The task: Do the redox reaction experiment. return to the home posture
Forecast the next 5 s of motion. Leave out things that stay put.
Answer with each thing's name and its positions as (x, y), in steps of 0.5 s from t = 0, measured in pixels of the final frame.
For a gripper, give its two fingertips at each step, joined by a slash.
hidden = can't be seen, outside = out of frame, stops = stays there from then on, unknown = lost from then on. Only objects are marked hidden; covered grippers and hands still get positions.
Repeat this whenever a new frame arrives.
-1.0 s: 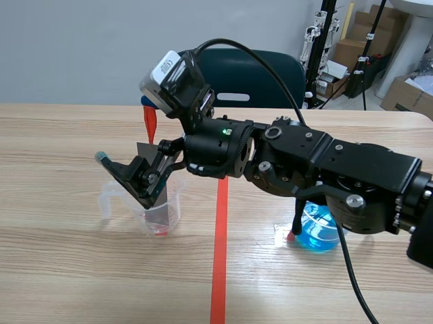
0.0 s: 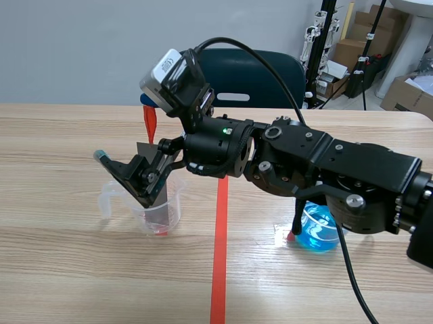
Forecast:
robot's left gripper: outside outside outside outside outside outside outside/(13, 307) outside/(6, 316) outside/(9, 306) stops
robot's right gripper: (101, 147)/(144, 97) (121, 129)/(166, 84) (152, 124)/(206, 69) (232, 145)/(297, 88) (298, 218)/(357, 145) (359, 239)/(426, 164) (359, 245)/(429, 171) (349, 270)/(414, 184) stops

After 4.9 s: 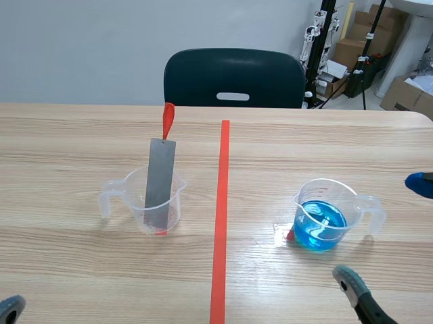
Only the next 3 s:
robot's left gripper: outside/(9, 306) outside/(9, 305) outside/(10, 300) outside/(11, 298) stops

